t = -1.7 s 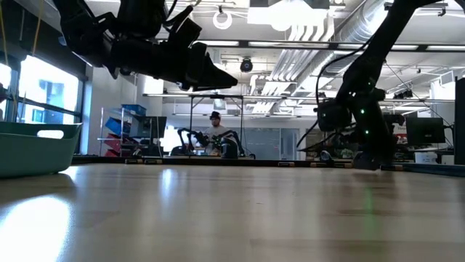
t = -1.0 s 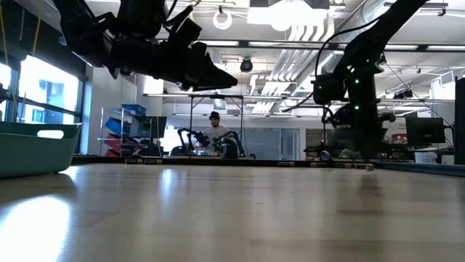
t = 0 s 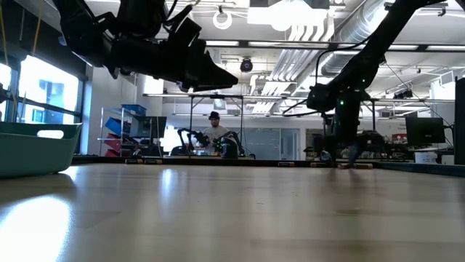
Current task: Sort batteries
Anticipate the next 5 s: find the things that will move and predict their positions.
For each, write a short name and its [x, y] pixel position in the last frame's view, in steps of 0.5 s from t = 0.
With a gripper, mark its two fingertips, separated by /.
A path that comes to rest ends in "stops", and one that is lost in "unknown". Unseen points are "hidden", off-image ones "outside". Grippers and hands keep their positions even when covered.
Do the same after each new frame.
black and copper battery: [343, 167] [345, 160] [346, 153] hidden hidden hidden hidden hidden hidden hidden hidden
robot's right gripper: [334, 166]/[349, 165] [339, 168]/[348, 167] [344, 166]/[345, 166] [377, 101]/[378, 101] outside outside outside outside outside outside [375, 51]/[373, 57]

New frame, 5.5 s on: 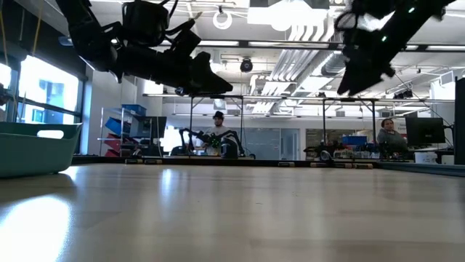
robot's left gripper: [226, 90]/[232, 89] [226, 90]/[232, 88] [227, 91]/[232, 89] [227, 91]/[232, 89] [227, 91]/[232, 89] [227, 91]/[232, 89] [227, 91]/[232, 89] [227, 91]/[232, 89] [239, 84]/[244, 80] [231, 109]/[237, 110] [139, 138]/[149, 139]
robot's right gripper: [339, 95]/[349, 96] [342, 140]/[350, 137] [367, 165]/[368, 159] [364, 168]/[365, 162] [368, 166]/[368, 164] [368, 159]/[369, 156] [366, 166]/[367, 164] [361, 160]/[361, 160] [338, 103]/[339, 103] [337, 95]/[339, 96] [301, 105]/[303, 105]

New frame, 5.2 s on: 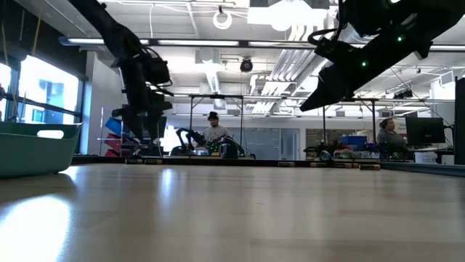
black and copper battery: [153, 162] [153, 162] [153, 162] [186, 118] [219, 74] [253, 31] [251, 28] hidden hidden hidden hidden
robot's left gripper: [141, 138]/[153, 138] [143, 158]/[150, 159] [151, 164]/[153, 164] [222, 114]/[222, 113] [257, 36]/[257, 35] [257, 36]/[257, 35] [256, 52]/[257, 46] [253, 70]/[255, 65] stops
robot's right gripper: [301, 110]/[303, 109] [299, 108]/[301, 108] [300, 110]/[302, 110] [288, 89]/[289, 90] [263, 11]/[261, 23] [246, 22]/[246, 28] [257, 15]/[257, 17] outside outside outside outside

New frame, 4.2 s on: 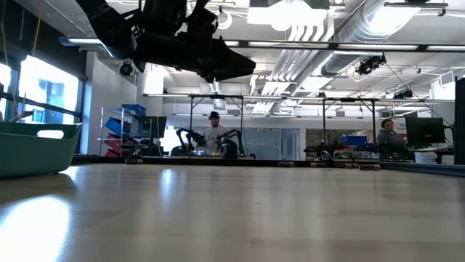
black and copper battery: [134, 161] [134, 161] [134, 161] [134, 161] [134, 161] [134, 161] [132, 161] [131, 161] [130, 162] [178, 141] [246, 78]
robot's left gripper: [253, 71]/[254, 66] [252, 70]/[255, 66] [251, 66]/[254, 62] [214, 80]/[222, 77] [143, 124]/[153, 126] [128, 156]/[139, 158] [129, 154]/[137, 155] [135, 154]/[138, 157] [131, 161]/[132, 164] [165, 157]/[165, 157] [256, 76]/[256, 75]
robot's right gripper: outside outside outside [419, 13]/[419, 27] [337, 83]/[340, 86] [297, 72]/[300, 75] [296, 72]/[299, 75] [295, 73]/[299, 76] [295, 72]/[299, 76] [293, 74]/[296, 79] [269, 89]/[275, 97]

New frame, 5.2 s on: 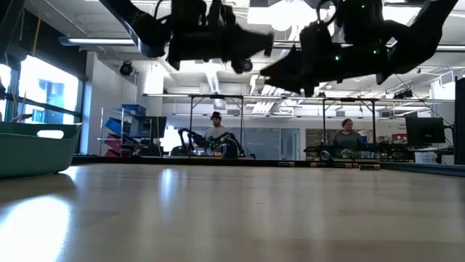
black and copper battery: [270, 44] [271, 38] [272, 49] [365, 65] hidden hidden hidden hidden hidden hidden hidden
robot's left gripper: [269, 45]/[269, 44] [273, 32]/[273, 31] [273, 43]/[273, 39] [264, 81]/[265, 71] [270, 79]/[271, 73] [271, 76]/[273, 70] [272, 71]/[274, 64] [273, 72]/[274, 65] [272, 72]/[274, 65] [267, 53]/[268, 45] [245, 61]/[249, 55]
robot's right gripper: [260, 74]/[264, 83] [262, 36]/[263, 44] [267, 57]/[267, 58] [364, 58]/[363, 60] outside outside outside outside outside outside [375, 40]/[376, 50]

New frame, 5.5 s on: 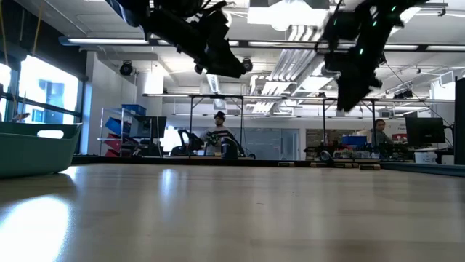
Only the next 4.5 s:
robot's left gripper: [240, 75]/[245, 72] [238, 79]/[242, 77] [238, 79]/[242, 77] [236, 84]/[240, 81] [240, 74]/[245, 69] [240, 60]/[245, 56] [240, 60]/[245, 56] [241, 59]/[246, 55] [248, 55]/[256, 49] [260, 103]/[265, 102]
robot's right gripper: [339, 110]/[346, 111] [357, 161]/[366, 157] [359, 164]/[364, 160] [362, 139]/[365, 135] [352, 132]/[352, 132] [366, 159]/[366, 159] [370, 164]/[370, 164] [368, 167]/[368, 167] [355, 110]/[355, 110] [358, 110]/[358, 110]

